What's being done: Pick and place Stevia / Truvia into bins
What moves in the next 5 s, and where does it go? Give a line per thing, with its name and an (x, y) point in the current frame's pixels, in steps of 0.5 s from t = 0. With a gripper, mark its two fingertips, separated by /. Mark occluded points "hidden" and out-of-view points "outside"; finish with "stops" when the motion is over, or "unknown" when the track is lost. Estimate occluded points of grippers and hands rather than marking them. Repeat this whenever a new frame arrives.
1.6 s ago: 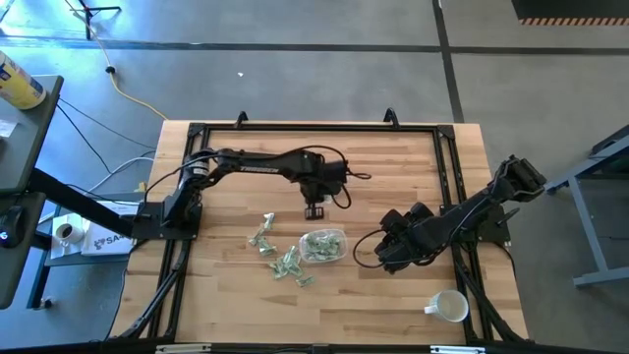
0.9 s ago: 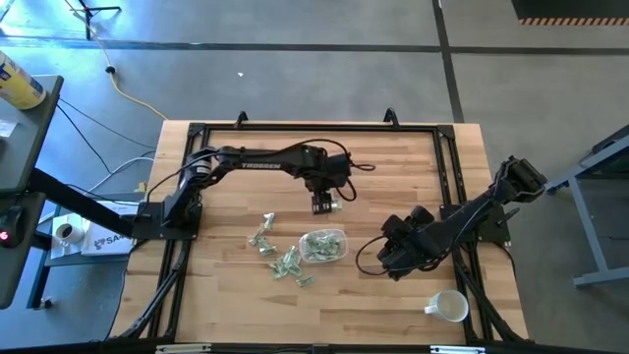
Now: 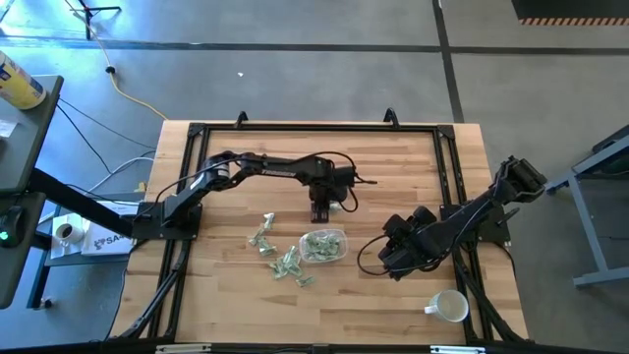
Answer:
green sweetener packet: (333, 204) (331, 204) (331, 223) (332, 251) (330, 252) (329, 252) (329, 252) (329, 252) (329, 252) (329, 252) hidden
robot's left gripper: (322, 203)/(321, 209) (314, 207)/(314, 208) (317, 213)/(317, 214) (318, 237)/(318, 239) (322, 240)/(322, 245) (333, 206)/(333, 209) (342, 191)/(339, 204) (337, 195)/(334, 205) (323, 193)/(323, 194) (331, 235)/(331, 237) (330, 234)/(331, 243)

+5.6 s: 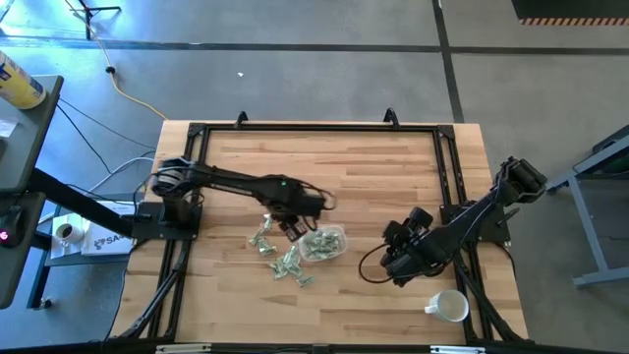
green and white sweetener packet: (267, 221) (271, 223) (274, 225) hidden hidden hidden (328, 242) stops
robot's left gripper: (280, 210)/(286, 220) (258, 213)/(268, 219) (268, 215)/(279, 221) (269, 223)/(280, 230) (276, 222)/(276, 222) (313, 229)/(313, 229) (318, 250)/(319, 252) (311, 246)/(315, 255) (252, 233)/(258, 243) (249, 232)/(258, 240) (254, 228)/(254, 228)
robot's right gripper: (390, 239)/(397, 228) (386, 234)/(393, 223) (385, 232)/(393, 221) (384, 230)/(392, 220) (383, 230)/(391, 219) (398, 256)/(403, 248) (388, 266)/(393, 258) (385, 274)/(390, 265) (375, 271)/(380, 262) (371, 266)/(375, 257) (365, 259)/(370, 250)

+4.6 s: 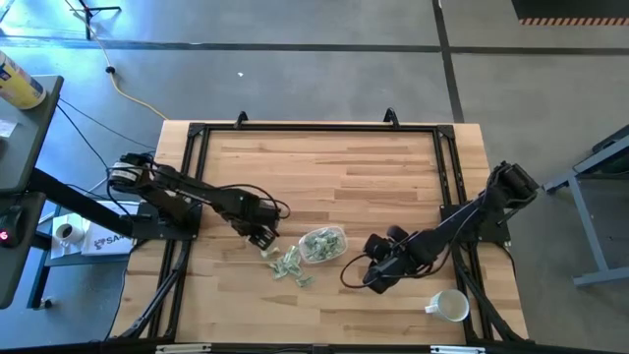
green sweetener packet: (267, 249) (267, 249) (267, 249) (267, 249) (267, 249) hidden hidden hidden hidden (274, 229) (273, 229)
robot's left gripper: (249, 232)/(258, 239) (268, 223)/(268, 224) (324, 234)/(324, 234) (317, 246)/(318, 247) (311, 238)/(314, 247) (266, 236)/(272, 244) (264, 248)/(265, 257) (259, 236)/(263, 245) (258, 240)/(265, 245) (265, 218)/(272, 224) (267, 221)/(275, 224)
robot's right gripper: (370, 265)/(375, 256) (361, 258)/(365, 249) (377, 259)/(381, 251) (386, 263)/(390, 255) (382, 264)/(385, 256) (374, 254)/(378, 246) (372, 249)/(375, 241) (370, 248)/(374, 240) (370, 247)/(374, 240) (370, 244)/(375, 237) (371, 242)/(375, 234)

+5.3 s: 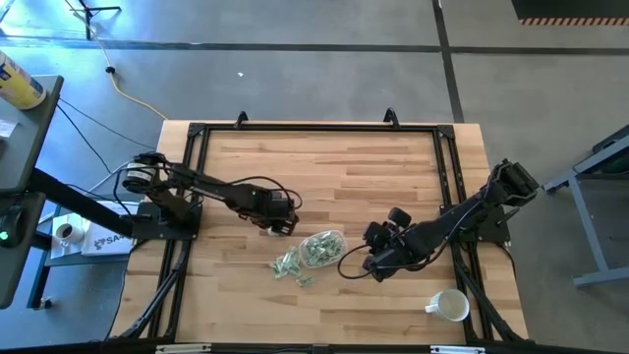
green sweetener packet: (272, 229) hidden hidden hidden hidden hidden hidden hidden (320, 254) stops
robot's left gripper: (271, 223)/(280, 226) (270, 214)/(272, 215) (290, 192)/(290, 192) (327, 227)/(327, 227) (329, 245)/(329, 246) (335, 242)/(338, 248) (331, 241)/(336, 249) (311, 212)/(317, 220) (294, 196)/(296, 206) (296, 198)/(297, 207) (298, 201)/(298, 202)
robot's right gripper: (371, 241)/(376, 233) (374, 239)/(378, 232) (371, 226)/(377, 219) (385, 230)/(391, 223) (388, 243)/(393, 236) (391, 240)/(396, 232) (391, 222)/(396, 214) (394, 212)/(399, 204) (393, 204)/(399, 197) (392, 193)/(399, 187) (391, 196)/(398, 190)

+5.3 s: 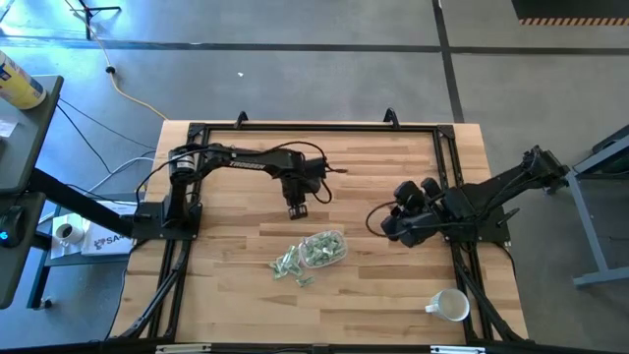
robot's left gripper: (297, 204)/(298, 205) (321, 238)/(321, 238) (318, 236)/(321, 245) (286, 239)/(291, 250) (288, 244)/(296, 254) (278, 241)/(281, 245) (286, 233)/(286, 233) (327, 235)/(327, 237) (288, 229)/(293, 244) (269, 243)/(280, 250) (269, 252)/(280, 255)
robot's right gripper: (389, 206)/(395, 199) (392, 222)/(398, 215) (395, 228)/(400, 221) (398, 230)/(403, 222) (401, 228)/(406, 220) (402, 227)/(406, 219) (400, 221)/(405, 214) stops

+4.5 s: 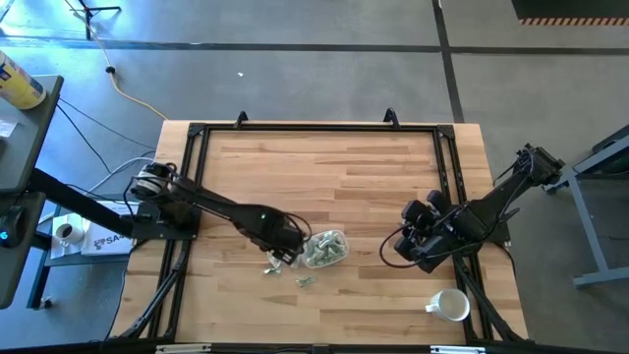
green sweetener packet: (273, 259) (271, 259) hidden hidden hidden hidden hidden hidden hidden hidden (318, 258)
robot's left gripper: (269, 243)/(280, 250) (269, 252)/(280, 255) (265, 251)/(267, 252) (313, 228)/(313, 228) (318, 247)/(319, 248) (328, 236)/(329, 242) (330, 243)/(330, 248) (332, 237)/(333, 242) (323, 252)/(323, 257) (332, 241)/(333, 247) (298, 234)/(301, 238)

